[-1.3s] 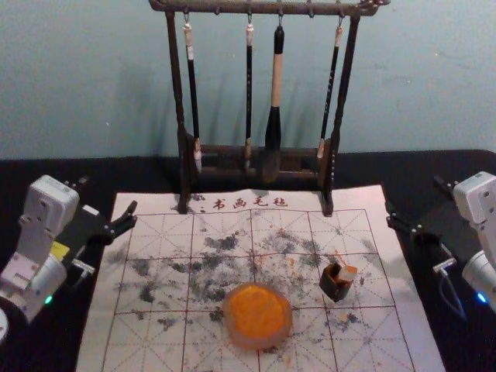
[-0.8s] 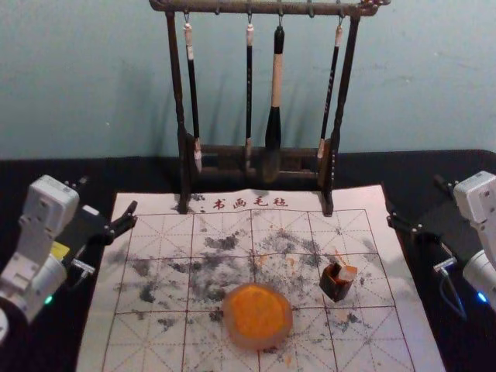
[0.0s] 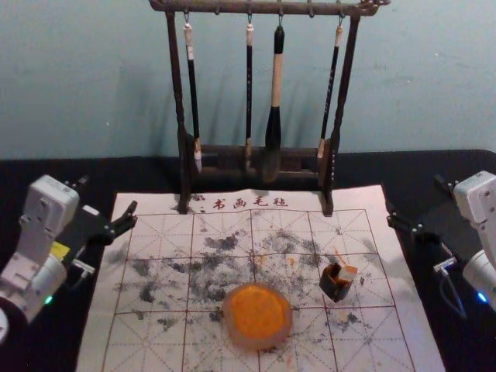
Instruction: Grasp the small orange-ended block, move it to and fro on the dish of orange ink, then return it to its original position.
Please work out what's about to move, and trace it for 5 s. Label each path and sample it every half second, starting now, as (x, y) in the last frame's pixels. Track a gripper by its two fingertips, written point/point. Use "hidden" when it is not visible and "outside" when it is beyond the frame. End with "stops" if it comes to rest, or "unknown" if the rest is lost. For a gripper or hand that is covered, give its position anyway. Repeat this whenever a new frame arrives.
robot's right gripper: (390, 202)/(435, 177) (390, 202)/(435, 177) (390, 202)/(435, 177) (393, 198)/(438, 172) (390, 223)/(429, 188) (375, 282)/(401, 236) (362, 298)/(380, 251) (352, 294)/(368, 249) (345, 287)/(361, 245) (338, 284)/(354, 243) (337, 283)/(353, 242)

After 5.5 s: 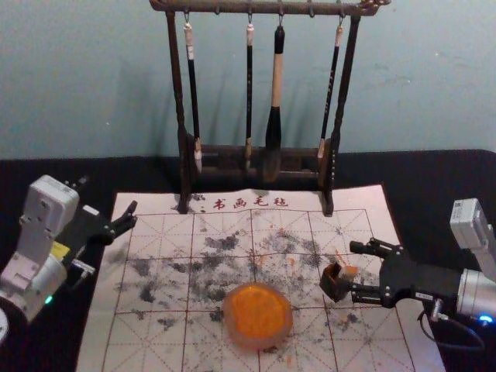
small orange-ended block: (343, 280) (346, 277) (349, 274) (348, 274) (347, 268) (336, 252) (323, 233) (303, 259) (285, 288) (270, 303) (264, 304)
robot's right gripper: (338, 279)/(351, 245) (342, 269)/(348, 254) (346, 264)/(348, 260) (346, 264)/(348, 260) (344, 261)/(346, 256) (345, 232)/(348, 227) (324, 214)/(327, 209) (297, 247)/(300, 242) (277, 285)/(279, 279) (263, 295)/(265, 289) (255, 298)/(256, 292)

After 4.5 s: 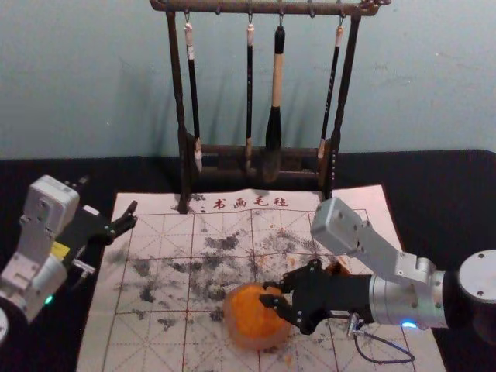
small orange-ended block: (270, 303) (264, 304) (257, 305) (254, 305) (263, 305) (273, 305) (266, 310) (259, 309) (264, 293) (269, 299) (268, 297)
robot's right gripper: (263, 295)/(265, 289) (255, 298)/(256, 292) (247, 304)/(248, 298) (244, 295)/(246, 289) (254, 285)/(256, 280) (266, 297)/(268, 291) (258, 307)/(259, 301) (251, 303)/(253, 297) (255, 284)/(257, 279) (264, 289)/(266, 283) (252, 303)/(254, 297)

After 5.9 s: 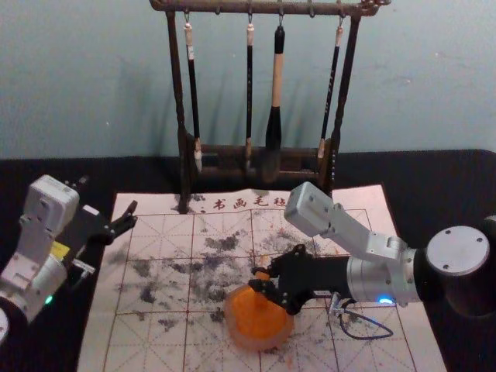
small orange-ended block: (261, 288) (259, 295) (257, 302) (254, 310) (260, 297) (269, 295) (278, 296) (293, 272) (327, 250) (343, 252) (344, 260)
robot's right gripper: (252, 280)/(254, 274) (264, 281)/(266, 276) (256, 299)/(257, 293) (247, 303)/(248, 297) (250, 286)/(252, 281) (264, 282)/(266, 277) (267, 293)/(269, 287) (283, 262)/(286, 257) (323, 237)/(326, 232) (340, 241)/(343, 236) (338, 250)/(341, 245)

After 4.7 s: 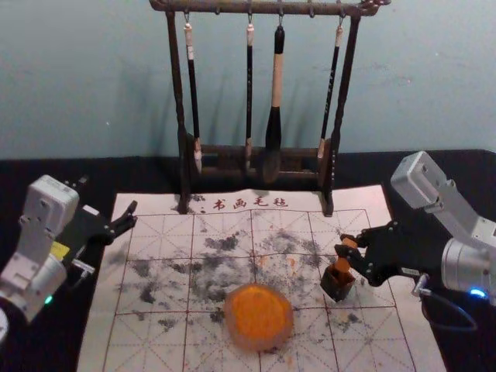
small orange-ended block: (346, 255) (343, 263) (339, 270) (337, 273) (337, 273) (338, 276) (341, 279) stops
robot's right gripper: (340, 245)/(342, 240) (337, 254)/(340, 249) (333, 261)/(335, 256) (331, 264)/(333, 259) (330, 265)/(332, 260) (330, 265)/(332, 260) (322, 273)/(335, 251) (318, 282)/(341, 243) (318, 250)/(347, 214) (371, 191)/(418, 170) (390, 223)/(439, 208)

